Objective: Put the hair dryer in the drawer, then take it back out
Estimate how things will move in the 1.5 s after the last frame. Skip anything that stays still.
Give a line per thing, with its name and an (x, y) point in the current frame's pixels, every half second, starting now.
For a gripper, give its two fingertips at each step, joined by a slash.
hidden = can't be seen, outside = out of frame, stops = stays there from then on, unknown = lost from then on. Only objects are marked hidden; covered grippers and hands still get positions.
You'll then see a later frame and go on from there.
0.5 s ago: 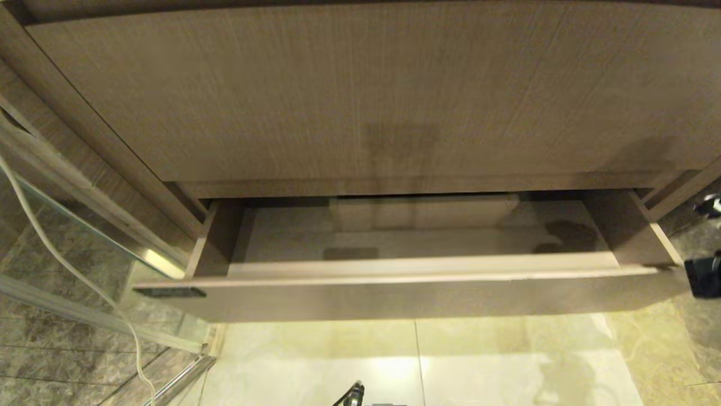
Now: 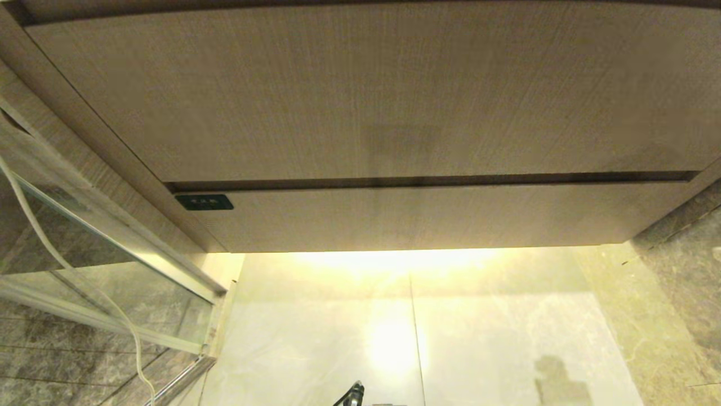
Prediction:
robot's right gripper: (706, 243)/(708, 243) outside outside outside

